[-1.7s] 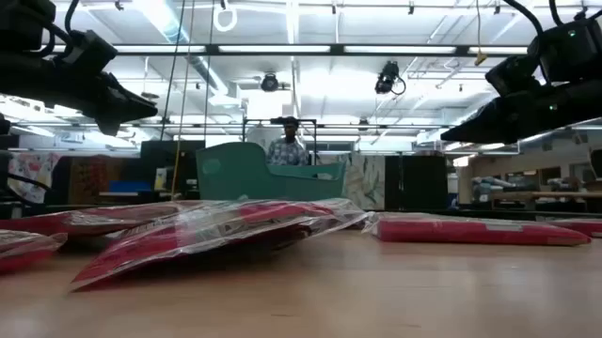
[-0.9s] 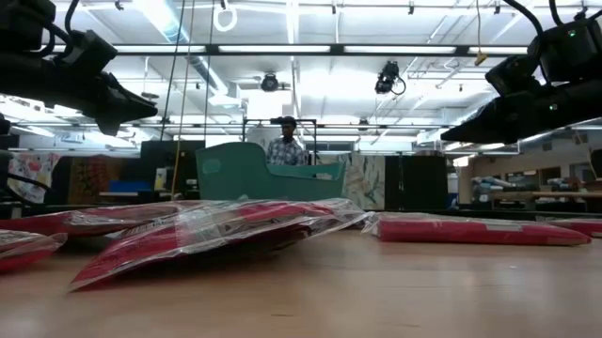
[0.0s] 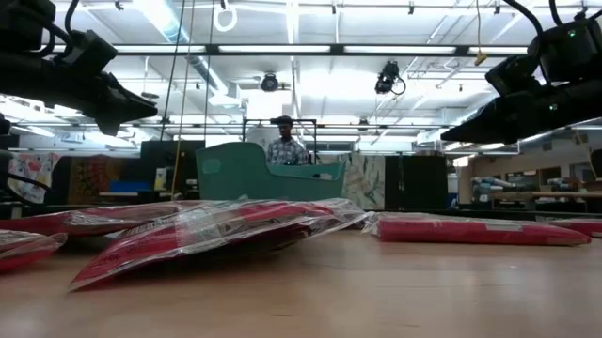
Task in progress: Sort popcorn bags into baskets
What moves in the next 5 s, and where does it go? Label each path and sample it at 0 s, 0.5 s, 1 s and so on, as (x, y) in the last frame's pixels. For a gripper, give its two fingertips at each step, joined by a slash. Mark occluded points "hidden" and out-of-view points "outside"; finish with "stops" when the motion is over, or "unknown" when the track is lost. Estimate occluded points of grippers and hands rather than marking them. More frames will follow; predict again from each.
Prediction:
robot's left gripper: (154, 106)/(159, 111) (154, 106)/(159, 111) (154, 106)/(159, 111) (163, 103)/(166, 91) (161, 106)/(163, 92) (162, 73)/(161, 58) (159, 21)/(155, 4) (164, 43)/(165, 26) (183, 71)/(188, 42) (188, 76)/(193, 45) (202, 16)/outside
robot's right gripper: (440, 138)/(440, 138) (440, 138)/(440, 138) (440, 138)/(440, 138) (440, 138)/(440, 138) (435, 115)/(435, 115) (437, 96)/(437, 98) (435, 82)/(435, 84) (412, 93)/(412, 94) (393, 119)/(394, 121) (363, 158)/(369, 168) (337, 197)/(347, 205)

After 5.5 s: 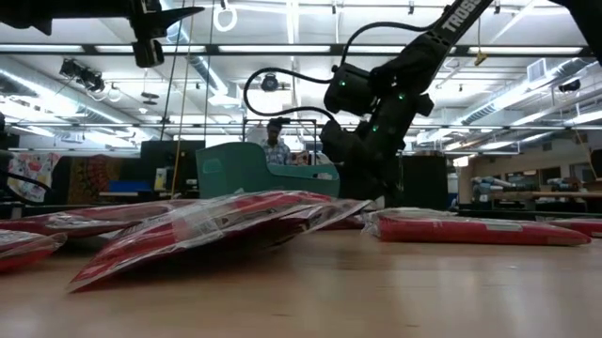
red plastic-wrapped popcorn bag: (317, 219) (317, 176) (318, 133) (308, 97) (287, 104) (265, 112) (256, 160) hidden hidden hidden hidden
robot's left gripper: (203, 7)/outside outside outside outside outside outside outside outside (201, 47)/(200, 16) (174, 78)/(174, 46) (176, 77)/(179, 44)
robot's right gripper: (340, 223)/(341, 224) (336, 176)/(336, 176) (345, 99)/(345, 99) (326, 48)/(326, 48) (296, 58)/(296, 58) (278, 70)/(279, 71) (275, 136)/(276, 136) (299, 117)/(305, 121) (305, 56)/(308, 68) (351, 99)/(352, 109) (377, 147)/(372, 154)

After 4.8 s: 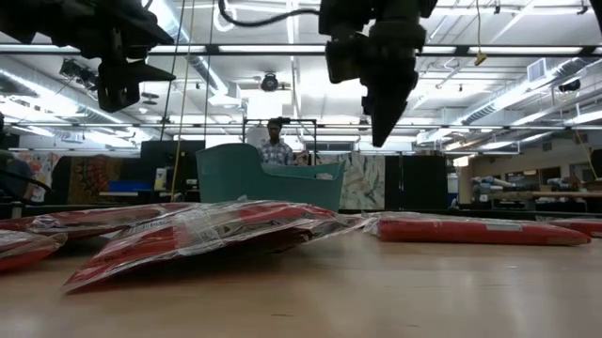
red plastic-wrapped popcorn bag: (408, 222) (408, 222) (408, 222) (408, 221) (407, 221) (406, 221) (394, 200) (345, 138) (278, 107) (278, 166) hidden
robot's left gripper: (174, 79)/(175, 46) (190, 49)/(188, 14) (194, 49)/(194, 16) (195, 47)/(195, 13) (207, 8)/outside outside outside outside outside outside (206, 15)/outside
robot's right gripper: (381, 138)/(379, 146) (368, 157)/(363, 163) (392, 202)/(393, 202) (393, 204)/(387, 202) (396, 211)/(388, 210) (399, 225)/(394, 223) (394, 201)/(393, 201) (339, 124)/(339, 124) (276, 100)/(276, 100) (277, 155)/(277, 154) (289, 114)/(292, 110)

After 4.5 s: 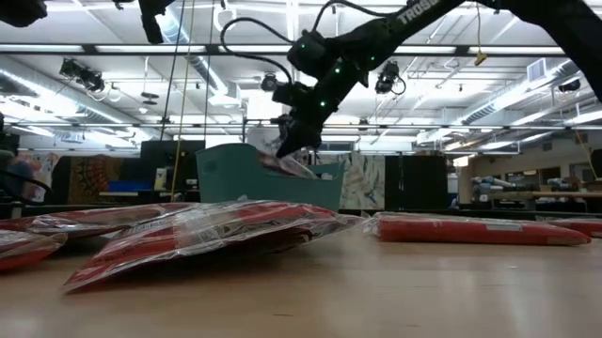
red plastic-wrapped popcorn bag: (98, 222) (98, 222) (98, 222) (98, 222) (98, 222) (98, 222) (98, 222) (79, 223) (77, 225) (82, 223) (73, 226)
red plastic-wrapped popcorn bag: (19, 250) (19, 250) (19, 250) (19, 250) (19, 250) (19, 250) (19, 250) (3, 252) hidden hidden hidden
robot's left gripper: outside (206, 15)/outside (179, 73)/(183, 40) (164, 79)/(168, 41) (125, 143)/(127, 108) (165, 179)/(161, 156) (160, 214)/(134, 201) (121, 227)/(92, 219) (118, 216)/(117, 215) (173, 126)/(172, 125) (275, 64)/(276, 62)
robot's right gripper: (277, 155)/(277, 154) (289, 114)/(292, 110) (300, 55)/(303, 63) (339, 52)/(338, 65) (370, 18)/(366, 30) outside/(378, 10) (403, 6)/(394, 16) (397, 13)/(391, 22) (391, 20)/(388, 28) (387, 30)/(383, 36) (389, 30)/(384, 36)

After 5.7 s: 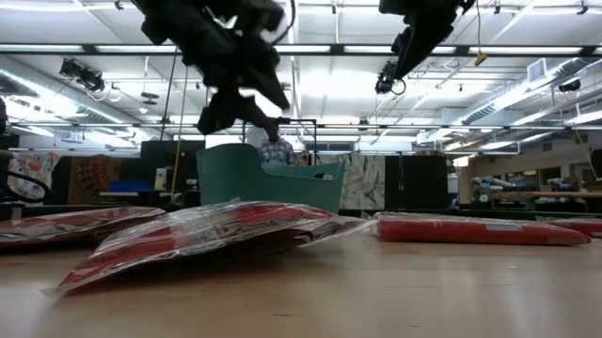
red plastic-wrapped popcorn bag: (480, 231) (480, 231) (480, 231) (480, 231) (475, 230) (465, 227) (444, 211) (405, 194) (402, 221) stops
robot's left gripper: (275, 130)/(287, 111) (284, 174)/(299, 164) (292, 135)/(305, 122) (279, 54)/(288, 36) outside outside outside outside outside outside outside
robot's right gripper: (402, 72)/(396, 80) (431, 103)/(421, 110) (468, 138)/(454, 146) (448, 156)/(435, 161) (444, 222)/(434, 219) (434, 229)/(433, 228) (419, 191)/(419, 191) (398, 144)/(398, 144) (349, 109)/(347, 109) (338, 173)/(335, 174) (316, 194)/(327, 197)

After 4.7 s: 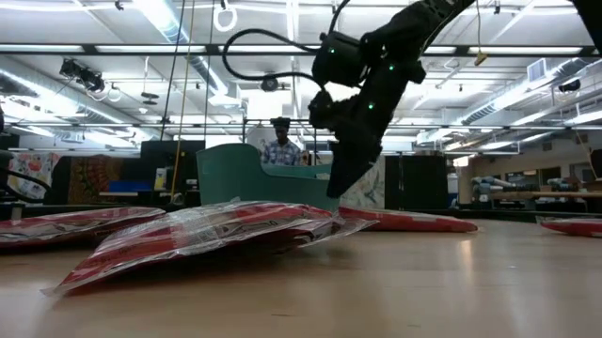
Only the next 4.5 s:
red plastic-wrapped popcorn bag: (402, 221) (402, 221) (403, 219) (404, 217) (386, 190) (354, 146) (325, 119) (300, 120) (294, 142) (293, 143)
robot's right gripper: (329, 196)/(334, 197) (321, 197)/(334, 198) (341, 220)/(351, 219) (349, 223)/(349, 223) (327, 169)/(328, 169) (324, 110)/(324, 110) (299, 60)/(299, 60) (284, 72)/(284, 72) (275, 107)/(275, 107) (273, 109)/(273, 109)

